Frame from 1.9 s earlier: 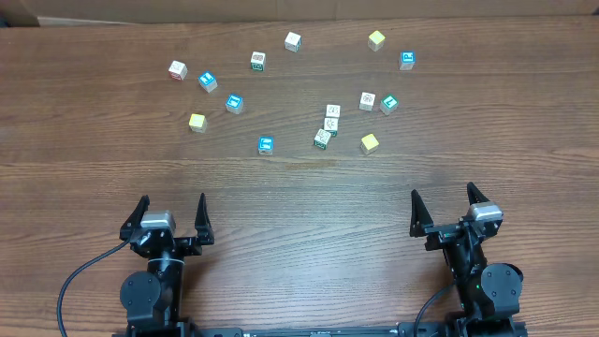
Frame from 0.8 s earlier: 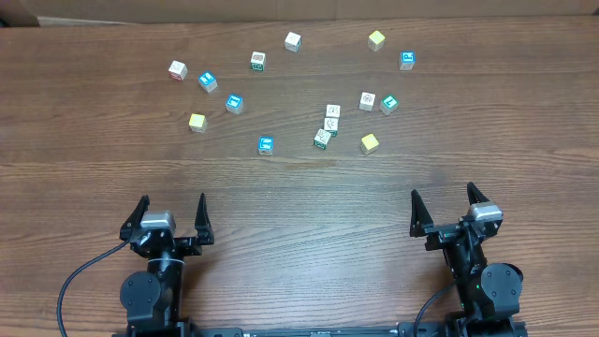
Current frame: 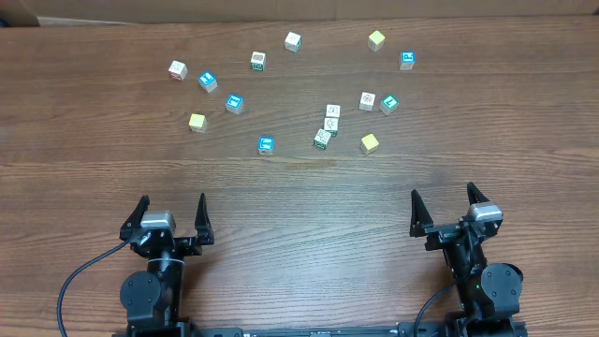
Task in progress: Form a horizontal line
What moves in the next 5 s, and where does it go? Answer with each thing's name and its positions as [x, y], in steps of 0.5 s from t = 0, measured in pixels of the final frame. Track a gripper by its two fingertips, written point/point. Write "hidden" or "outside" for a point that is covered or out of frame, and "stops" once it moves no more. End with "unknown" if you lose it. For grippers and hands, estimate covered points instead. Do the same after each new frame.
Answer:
robot's left gripper: [148, 199]/[198, 196] [148, 199]/[199, 196] [148, 199]/[198, 196] [148, 199]/[199, 196] [148, 199]/[199, 196] [150, 198]/[201, 196] [150, 184]/[208, 196] [163, 123]/[216, 137] [177, 6]/[225, 18] [245, 33]/[245, 33] [314, 106]/[314, 106]

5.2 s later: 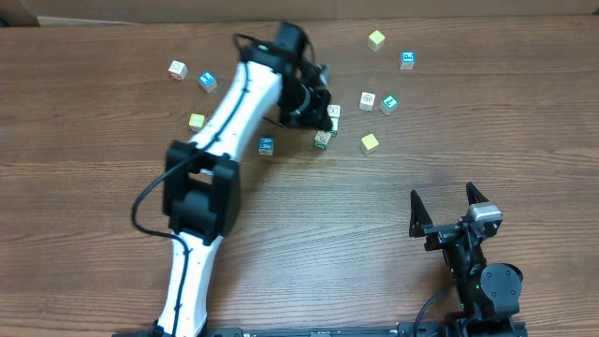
white block with green side: [322, 139] [322, 139] hidden [277, 126] [276, 127] hidden hidden [273, 125] hidden [276, 125] [281, 125]
white picture block: [330, 126] hidden hidden [330, 126] [330, 126] [334, 126] [337, 126] hidden [358, 130] stops
blue-topped block: [266, 145] hidden [266, 145] [266, 145] [266, 145] [266, 145] [266, 145] [266, 145] [256, 146] [242, 148] [242, 148]
robot's left gripper: [331, 129]/[331, 129] [347, 136]/[347, 136] [343, 144]/[343, 145] [298, 125]/[298, 125] [291, 125]/[293, 124] [304, 128]/[305, 128] [342, 128]/[345, 128] [326, 139]/[328, 139] [259, 139]/[264, 139] [252, 133]/[260, 132] [254, 134]/[271, 132]

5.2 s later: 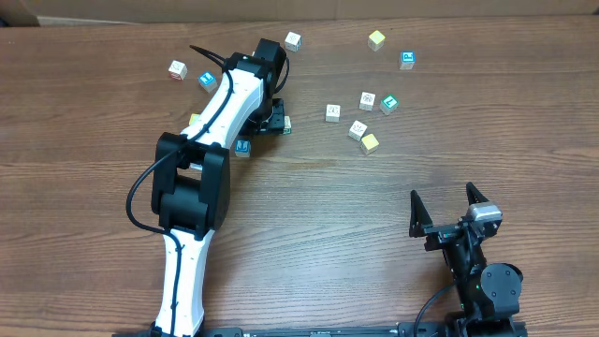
white block with green side: [284, 125] [285, 125] [286, 125] hidden hidden [288, 123] [289, 123] [290, 124] [286, 131] [273, 153] [257, 169]
robot's left gripper: [254, 133]/[271, 132] [252, 138]/[271, 137] [267, 142]/[284, 141] [283, 139]/[297, 138] [280, 127]/[301, 125] [281, 120]/[298, 118] [282, 120]/[296, 119] [284, 120]/[294, 119] [281, 127]/[289, 126] [269, 150]/[276, 150] [250, 167]/[258, 168]

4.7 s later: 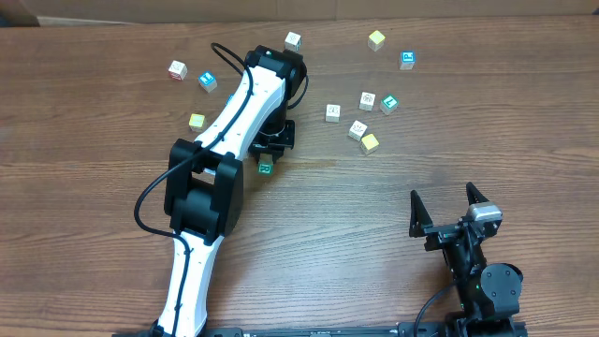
white block with green side: [266, 166] [251, 171] [242, 173] [233, 152] [229, 169] [224, 177] [224, 175] [231, 178] [233, 181] stops
robot's left gripper: [261, 161]/[269, 161] [247, 166]/[255, 167] [236, 169]/[243, 170] [232, 145]/[238, 144] [226, 167]/[233, 167] [220, 167]/[228, 167] [214, 178]/[221, 177] [228, 179]/[234, 177] [229, 183]/[236, 182] stops

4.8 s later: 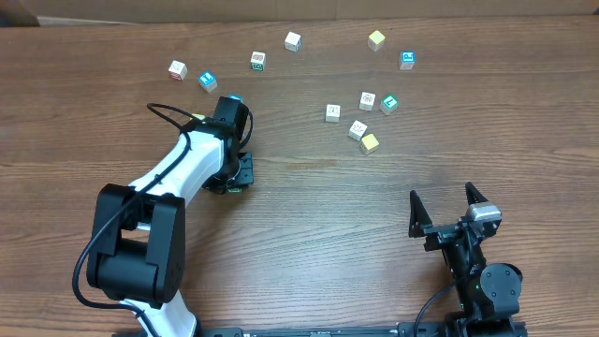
blue-topped block: [234, 104] hidden hidden [234, 104] hidden hidden hidden hidden hidden hidden [212, 177]
robot's left gripper: [227, 184]/[240, 183] [218, 184]/[249, 182] [222, 142]/[253, 140] [222, 91]/[252, 87] [225, 95]/[260, 91] [223, 100]/[242, 97] [225, 102]/[241, 100] [229, 101]/[237, 100] [217, 93]/[225, 92] [205, 145]/[213, 144] [207, 172]/[213, 170]

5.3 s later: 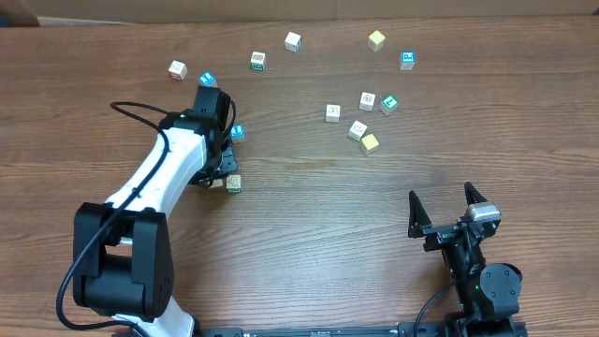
robot's left gripper: [209, 174]/[215, 173] [204, 173]/[210, 172] [203, 175]/[210, 174] [200, 180]/[214, 177] [200, 175]/[216, 171] [205, 168]/[207, 167] [204, 175]/[206, 175] [209, 173]/[211, 173] [210, 170]/[212, 170] [187, 177]/[187, 177] [197, 187]/[197, 187]

